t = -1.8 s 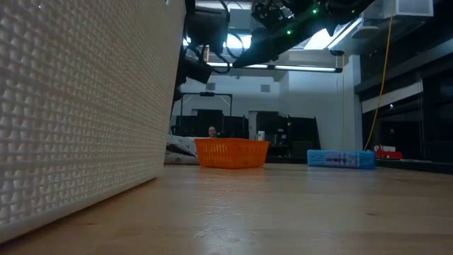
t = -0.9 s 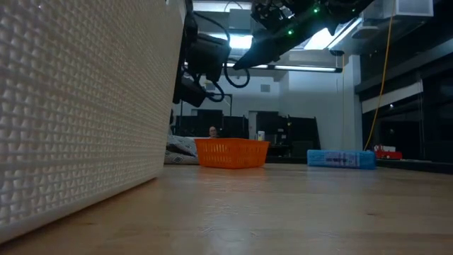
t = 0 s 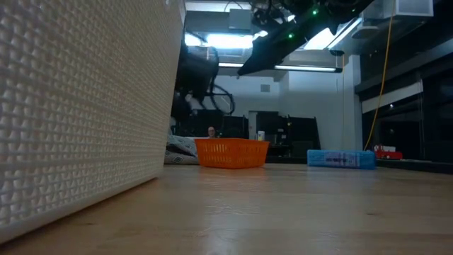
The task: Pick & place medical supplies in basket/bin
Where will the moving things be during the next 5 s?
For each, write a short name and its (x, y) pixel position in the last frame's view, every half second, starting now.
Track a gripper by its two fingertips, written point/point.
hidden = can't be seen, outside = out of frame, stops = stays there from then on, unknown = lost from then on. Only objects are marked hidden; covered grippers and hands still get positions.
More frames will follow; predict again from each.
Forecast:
left gripper: (133, 140)/(161, 140) (132, 143)/(160, 143) (131, 147)/(159, 147) (133, 150)/(157, 150) (139, 153)/(154, 153) (144, 155)/(151, 155) (143, 143)/(150, 143) (132, 104)/(140, 104) (123, 64)/(130, 64) (121, 25)/(128, 25) outside
right gripper: (237, 73)/(239, 75) (237, 73)/(239, 75) (236, 72)/(238, 74) (236, 72)/(238, 74) (236, 72)/(238, 75) (236, 72)/(239, 75) (236, 72)/(239, 75) (236, 74)/(239, 76) (236, 87)/(239, 89) (242, 99)/(245, 101) (245, 102)/(248, 104)

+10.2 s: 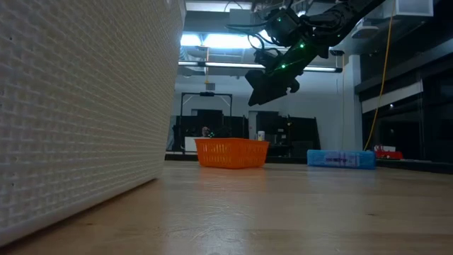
right gripper: (248, 103)/(251, 106) (248, 103)/(251, 106) (243, 101)/(250, 104) (239, 99)/(250, 103) outside outside outside (338, 10)/(343, 10) (345, 24)/(351, 18) (352, 37)/(360, 26) (352, 37)/(359, 28)

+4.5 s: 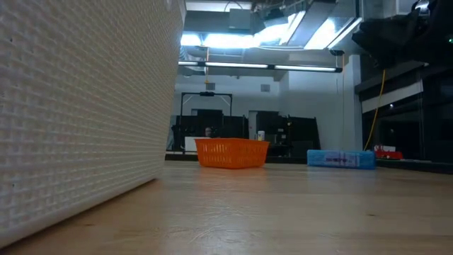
right gripper: (352, 37)/(360, 26) (352, 37)/(359, 28) (352, 38)/(359, 30) (352, 38)/(360, 30) (352, 38)/(363, 25) (352, 38)/(363, 25) (352, 38)/(363, 25) (352, 38)/(363, 25) (352, 41)/(363, 30) (350, 47)/(360, 38) (346, 72)/(353, 64)

